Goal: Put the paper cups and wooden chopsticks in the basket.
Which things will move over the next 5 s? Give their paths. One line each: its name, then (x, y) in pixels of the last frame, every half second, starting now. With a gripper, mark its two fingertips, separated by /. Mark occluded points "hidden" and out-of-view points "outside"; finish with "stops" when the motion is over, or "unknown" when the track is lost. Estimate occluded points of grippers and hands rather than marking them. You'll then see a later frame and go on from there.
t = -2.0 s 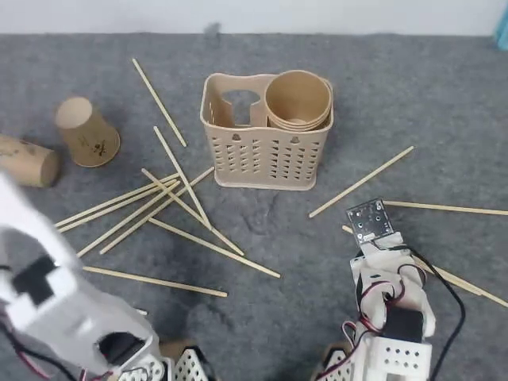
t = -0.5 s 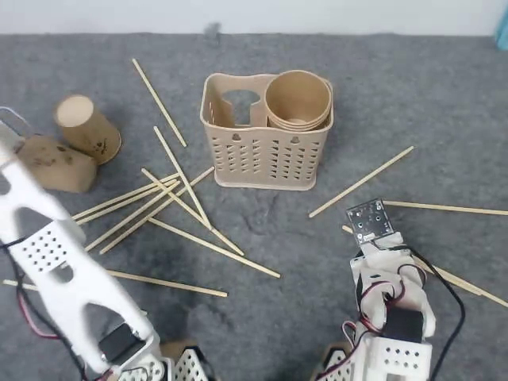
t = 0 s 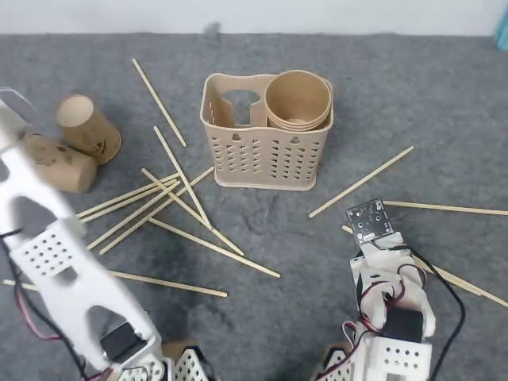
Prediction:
brown paper cup: (55, 164) (54, 164) (55, 164) (85, 166) (115, 169) (145, 172) (135, 160) (131, 161) (133, 161) (132, 158) (128, 159)
wooden chopstick: (193, 212) (193, 212) (193, 212) (197, 210) (201, 208) (206, 206) stops
left gripper: (14, 146)/(21, 143) (8, 149)/(14, 146) outside outside outside (103, 182)/(110, 179) (99, 169)/(106, 166) (79, 154)/(87, 151) (92, 165)/(100, 166) (109, 165)/(115, 169) (108, 167)/(115, 172)

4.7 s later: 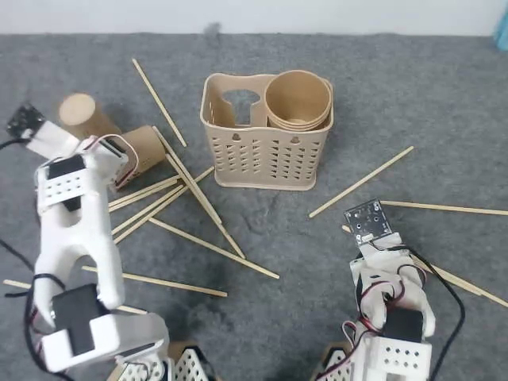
brown paper cup: (131, 156) (126, 160) (121, 164) (122, 165) (129, 159) (120, 160) hidden hidden hidden hidden (2, 237)
left gripper: (116, 165)/(121, 170) (103, 168)/(110, 173) (91, 172)/(98, 176) (99, 166)/(109, 174) (117, 152)/(128, 158) (118, 148)/(125, 151) (85, 169)/(91, 172) (37, 201)/(43, 203) (8, 220)/(14, 221) outside outside

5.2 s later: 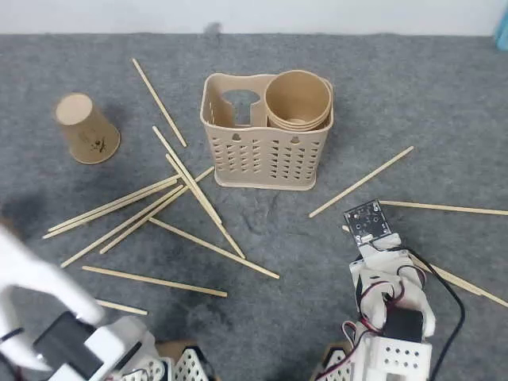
brown paper cup: (88, 129) (88, 129) (88, 129) (88, 129) (88, 129) (88, 129) (88, 129) (88, 129) (88, 129) (92, 141) (97, 153)
left gripper: outside (54, 140)/(63, 137) (80, 137)/(89, 133) (84, 160)/(92, 156) (87, 183)/(95, 179) (71, 132)/(80, 129) (82, 141)/(90, 138) (75, 144)/(83, 141) (82, 141)/(90, 137) (77, 139)/(86, 135) (72, 137)/(81, 133)

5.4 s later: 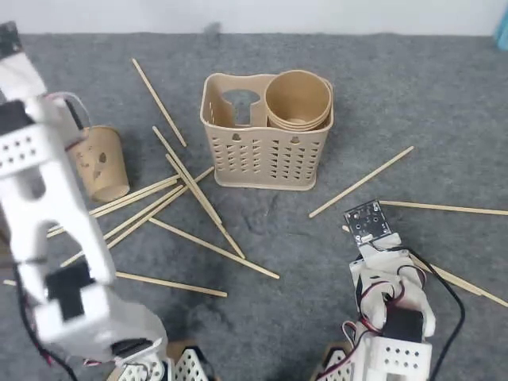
brown paper cup: (100, 163) (100, 163) (100, 165) (99, 181) (95, 199) (93, 199) (90, 199) (85, 200) (85, 200) (88, 199) (69, 185)
wooden chopstick: (114, 203) (114, 203) (115, 205) (119, 215) (125, 226) stops
wooden chopstick: (110, 209) (110, 209) (111, 211) (115, 222) (121, 234) stops
left gripper: (67, 135)/(77, 131) (81, 128)/(89, 125) (90, 129)/(97, 126) (93, 150)/(102, 148) (91, 178)/(101, 175) (76, 193)/(86, 190) (60, 208)/(72, 206) (42, 206)/(52, 204) (48, 207)/(62, 204) (62, 208)/(68, 205) (45, 183)/(49, 180)

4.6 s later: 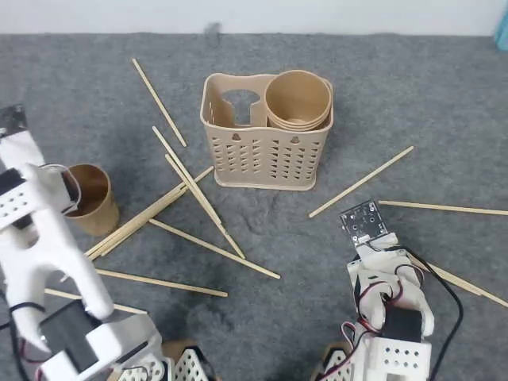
brown paper cup: (88, 199) (64, 181) (147, 129) (230, 77) (284, 56) (297, 77) (299, 95) stops
left gripper: (64, 208)/(69, 206) (40, 176)/(44, 174) (119, 133)/(124, 131) (198, 90)/(204, 89) (252, 68)/(258, 68) (268, 79)/(274, 79) (261, 72)/(302, 69) (265, 84)/(285, 83) (259, 87)/(273, 85) (250, 86)/(266, 83) (165, 129)/(181, 122)

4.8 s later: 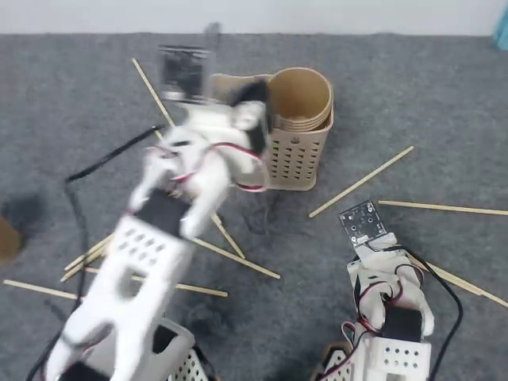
brown paper cup: (2, 240) hidden (2, 240) hidden hidden hidden (175, 52) (284, 48) (288, 68) (289, 81) (298, 97)
left gripper: (245, 85)/(262, 81) (46, 196)/(60, 184) (1, 239)/(11, 226) (0, 241)/(6, 235) outside (8, 151)/(14, 146) (171, 49)/(179, 47) (282, 56)/(289, 57) (299, 77)/(306, 79) (302, 62)/(322, 70) (308, 30)/(333, 39)

